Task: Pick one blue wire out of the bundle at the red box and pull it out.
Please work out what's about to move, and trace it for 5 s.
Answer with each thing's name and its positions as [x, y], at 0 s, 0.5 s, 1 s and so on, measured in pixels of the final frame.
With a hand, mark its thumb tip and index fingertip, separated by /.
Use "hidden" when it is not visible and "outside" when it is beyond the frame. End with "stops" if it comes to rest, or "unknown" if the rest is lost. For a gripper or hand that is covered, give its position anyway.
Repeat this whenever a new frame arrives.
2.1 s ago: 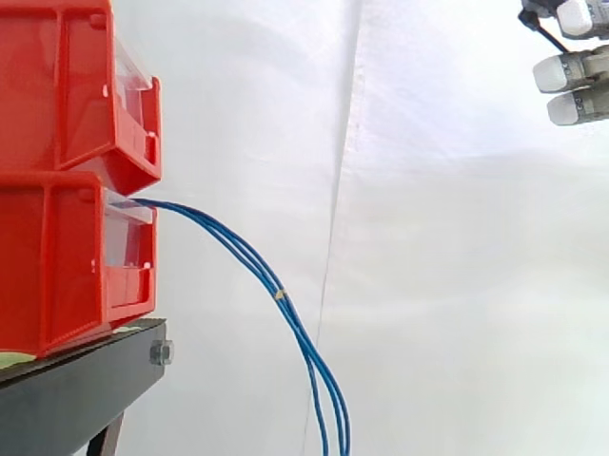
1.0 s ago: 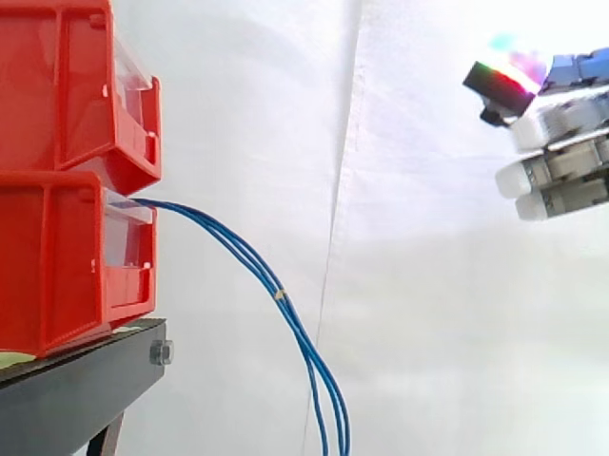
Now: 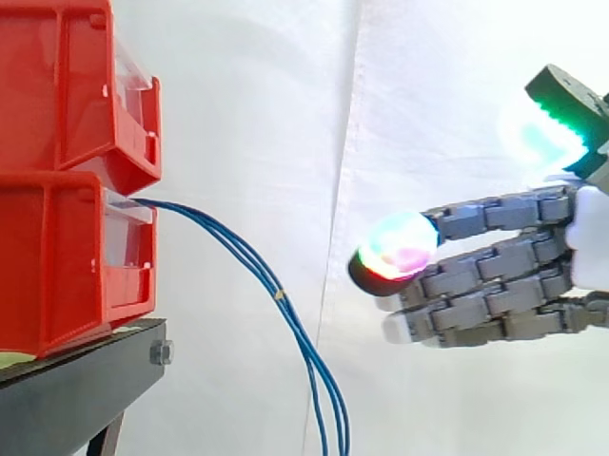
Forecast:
blue wire: [278, 288] [278, 288] [278, 288] [278, 288] [282, 287] [300, 283] [299, 283] [298, 283] [301, 282] [301, 281] [311, 276]
blue wire: [273, 291] [273, 291] [273, 291] [273, 291] [278, 289] [297, 284] [296, 284] [296, 284] [300, 283] [301, 282] [308, 277]
blue wire: [265, 292] [265, 292] [265, 292] [265, 292] [270, 290] [287, 281] [285, 281] [283, 281] [287, 280] [289, 280] [298, 276]
five-fingered robot hand: [521, 139]/[388, 245] [421, 168]/[292, 273] [365, 206]/[245, 310] [352, 260]/[245, 348] [341, 253]/[249, 327] [324, 237]/[252, 289] [316, 251]/[254, 291] [308, 266]/[255, 293] [319, 257]/[264, 299] [313, 266]/[272, 298] [319, 258]/[281, 288]

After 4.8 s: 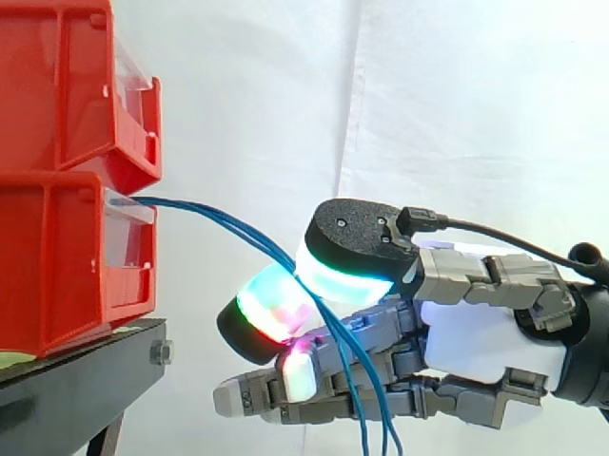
blue wire: [302, 281] [325, 268] [353, 266] stops
blue wire: [300, 282] [320, 269] [346, 266] stops
blue wire: [289, 280] [310, 270] [338, 268] [345, 268] stops
five-fingered robot hand: [312, 270]/[274, 299] [329, 239]/[291, 272] [375, 246]/[340, 280] [384, 248]/[355, 281] [383, 249]/[356, 280] [382, 250]/[354, 280] [379, 246]/[352, 279] [380, 247]/[350, 279] [381, 244]/[349, 278] [381, 235]/[349, 276] [381, 226]/[349, 274]

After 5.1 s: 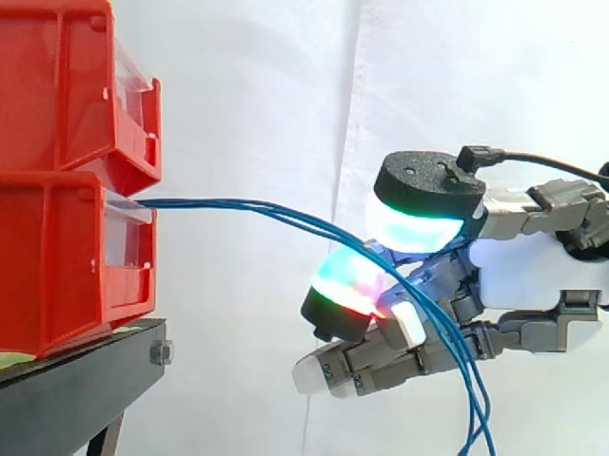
blue wire: [350, 267] [348, 267] [347, 267] [346, 267] [345, 267] [338, 266] stops
blue wire: [344, 269] [343, 269] [342, 270] [340, 271] [333, 280] [322, 287] stops
five-fingered robot hand: [381, 224]/[349, 274] [379, 231]/[349, 273] [378, 237]/[349, 272] [380, 247]/[348, 272] [389, 250]/[347, 272] [384, 219]/[349, 269] [380, 225]/[349, 268] [383, 236]/[351, 266] [386, 207]/[352, 266] [380, 210]/[352, 266] [376, 228]/[352, 266]

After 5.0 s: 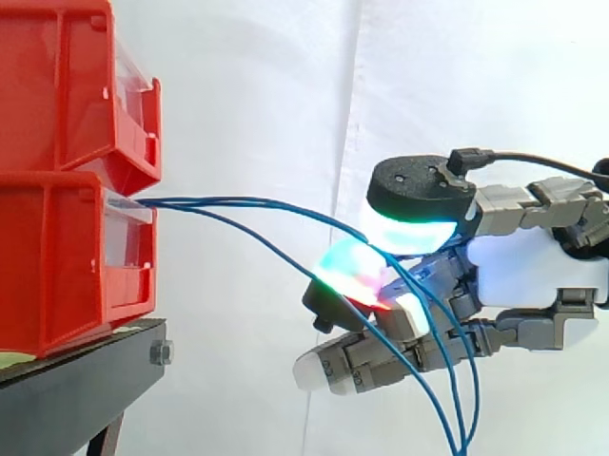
blue wire: [351, 263] [351, 263] [344, 267] [344, 268] [344, 269] [344, 269] [344, 268] [344, 267] [341, 269] stops
five-fingered robot hand: [376, 228]/[352, 266] [379, 233]/[352, 266] [377, 241]/[350, 269] [377, 243]/[350, 269] [377, 244]/[349, 270] [376, 242]/[349, 269] [374, 238]/[350, 269] [372, 234]/[350, 268] [372, 238]/[348, 269] [371, 242]/[345, 269] [370, 243]/[344, 270]

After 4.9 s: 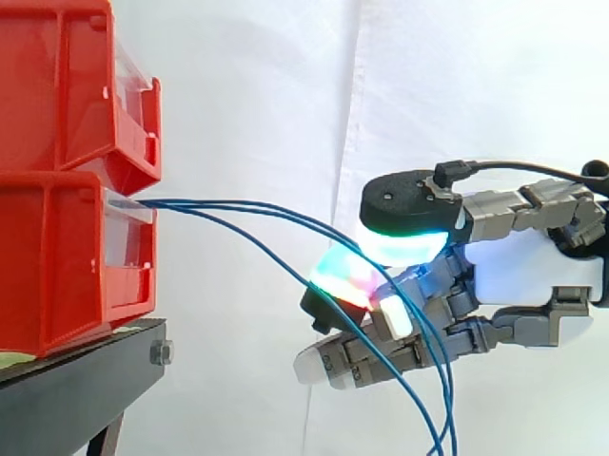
blue wire: [338, 272] [338, 270] [339, 268] [344, 266] [348, 264] [347, 263] [346, 262] [343, 262] [338, 263] [334, 265] [334, 269]
blue wire: [333, 271] [332, 270] [332, 269] [336, 266] [339, 264] [339, 263] [337, 262] [335, 261] [331, 262] [326, 264] [283, 285]
blue wire: [314, 290] [311, 290] [310, 291] [313, 290] [316, 290] [315, 290] [313, 291] [310, 290] [305, 290] [300, 292] [269, 298]
five-fingered robot hand: [370, 244]/[344, 270] [368, 241]/[344, 270] [368, 236]/[346, 268] [371, 231]/[348, 264] [374, 226]/[351, 260] [374, 224]/[352, 258] [374, 223]/[351, 257] [372, 221]/[348, 252] [368, 223]/[344, 252] [365, 226]/[339, 255] [362, 241]/[328, 258]

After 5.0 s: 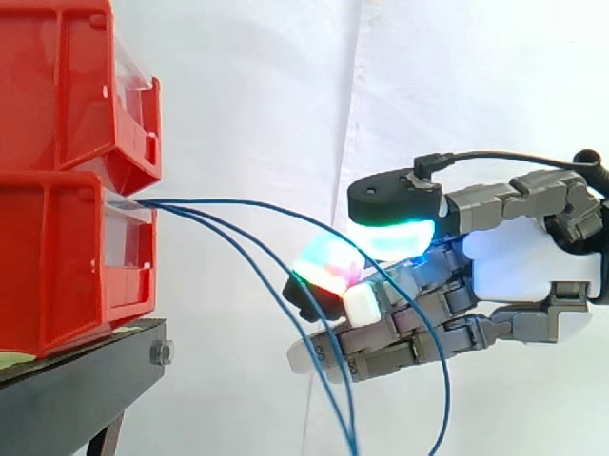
blue wire: [334, 269] [340, 266] [342, 264] [342, 263] [338, 264] [348, 260] [364, 255] [341, 254] [342, 251] [352, 246] [366, 241]
five-fingered robot hand: [362, 241]/[328, 258] [369, 183]/[334, 256] [373, 209]/[340, 251] [373, 219]/[343, 248] [372, 217]/[343, 246] [371, 182]/[343, 245] [394, 175]/[354, 240] [393, 215]/[362, 222] [392, 213]/[362, 222] [386, 191]/[362, 221] [379, 160]/[364, 219]

